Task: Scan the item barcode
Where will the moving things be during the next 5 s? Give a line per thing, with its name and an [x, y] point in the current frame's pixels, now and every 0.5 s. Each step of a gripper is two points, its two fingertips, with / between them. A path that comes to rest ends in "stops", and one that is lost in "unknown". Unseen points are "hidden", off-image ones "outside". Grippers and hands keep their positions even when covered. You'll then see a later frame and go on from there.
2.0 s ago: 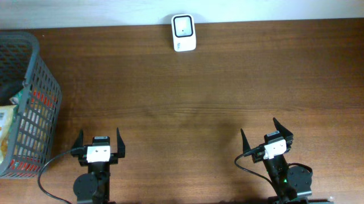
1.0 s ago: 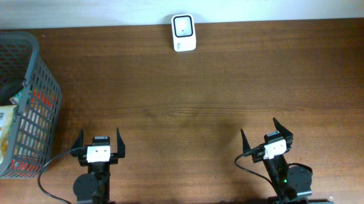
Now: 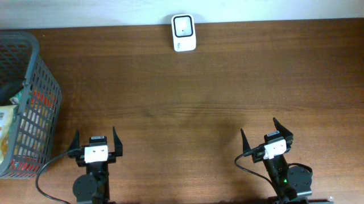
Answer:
pale yellow snack bag: [2, 131] [2, 131] [2, 131] [2, 131] [2, 131] [2, 131] [2, 131] [2, 131] hidden [113, 39] [162, 89]
robot's left gripper: [78, 131]/[111, 128] [70, 114]/[108, 114] [70, 56]/[108, 62] outside/[40, 28] outside outside/[1, 101] outside/[17, 116] outside outside [127, 59]/[127, 59] [165, 97]/[165, 97]

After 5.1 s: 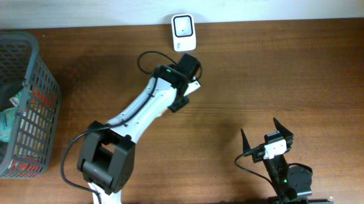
pale yellow snack bag: [172, 99] [167, 112] stops
orange spaghetti pack: [32, 131] [32, 131] [32, 131] [32, 131] [32, 131] [32, 131] [6, 103] [67, 89] [126, 96] [135, 117] [131, 116]
robot's left gripper: [168, 96]/[173, 103] [130, 19]/[163, 38] outside outside/[21, 98] [18, 122]/[40, 117] [33, 123]/[37, 122] [3, 99]/[4, 98] [67, 31]/[69, 31] [132, 91]/[134, 91] [131, 90]/[155, 90] outside/[24, 31]

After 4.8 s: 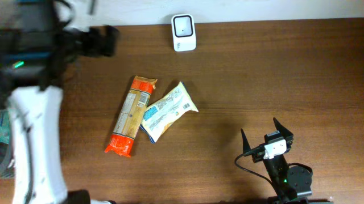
pale yellow snack bag: [169, 112] [169, 112] [169, 112] [169, 112] [169, 112] [169, 112] [169, 112] [180, 108] [191, 107] stops
orange spaghetti pack: [131, 116] [131, 116] [131, 116] [131, 116] [131, 116] [131, 116] [131, 116] [144, 117] [156, 118] stops
white tube with gold cap: hidden [23, 139] [23, 139] [20, 139] [9, 125] [77, 68] [112, 92] [127, 110] [138, 117] stops
robot's left gripper: [73, 23]/[110, 27] outside outside/[25, 128] [18, 141]/[28, 136] [9, 118]/[13, 117] [69, 47]/[72, 47] [118, 100]/[120, 100] [113, 118]/[114, 118] [129, 118]/[152, 118] [46, 20]/[87, 16] outside/[2, 59]

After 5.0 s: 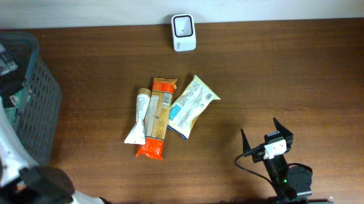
small green tissue pack: [18, 98] [18, 98] [18, 98] [18, 98] hidden [110, 82] [118, 102] [125, 117] stops
robot's left gripper: outside/[2, 59] outside/[23, 84] [12, 95]/[33, 89] [18, 92]/[26, 90] outside/[7, 44] [122, 85]/[133, 85] [122, 110]/[147, 109] [92, 45]/[125, 44] outside outside/[12, 104] outside/[19, 112]

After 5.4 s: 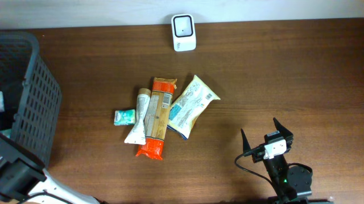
pale yellow snack bag: [192, 107] [192, 107] [192, 107] [192, 107] [192, 107] [192, 107] [199, 108] [205, 109] stops
orange spaghetti pack: [158, 118] [158, 118] [158, 118] [158, 118] [158, 118] [158, 118] [164, 121] [169, 124] stops
white tube with gold cap: [139, 117] [139, 117] [139, 117] [139, 117] [139, 117] [139, 117] [146, 118] [152, 120] stops
small green tissue pack: [125, 117] [125, 117] [125, 117] [125, 117] [125, 117] [125, 117] [130, 117] [135, 117] stops
teal wipes pouch: [6, 125] [9, 108] [13, 92] hidden [140, 94] [128, 104] [133, 106] [145, 102] [145, 99] stops
robot's left gripper: outside/[17, 119] [5, 121]/[6, 121] outside [90, 58]/[92, 58] [160, 89]/[161, 90] [112, 102]/[114, 102] [145, 103]/[146, 103] [131, 98]/[155, 99] [85, 61]/[119, 62] [35, 63]/[74, 67] [35, 63]/[74, 67]

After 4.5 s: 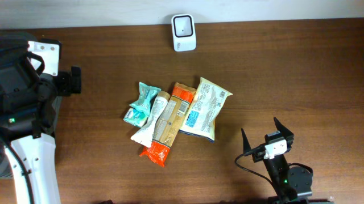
teal wipes pouch: [145, 99] [145, 99] [145, 99] [145, 99] [145, 99] [145, 99] [145, 99] [145, 99] [144, 99] [149, 95] [179, 103]
robot's left gripper: [35, 63]/[74, 67] [35, 63]/[74, 67] [36, 64]/[75, 67] [36, 64]/[75, 67] [38, 67]/[76, 70] [41, 72]/[78, 76] stops
robot's right gripper: [243, 129]/[273, 118] [239, 130]/[268, 117] [231, 114]/[258, 96] [220, 93]/[242, 78] [220, 91]/[241, 76] [217, 88]/[235, 79] [184, 78]/[206, 70] [139, 80]/[154, 77] [138, 96]/[150, 98] [146, 99]/[146, 99] [196, 93]/[196, 93]

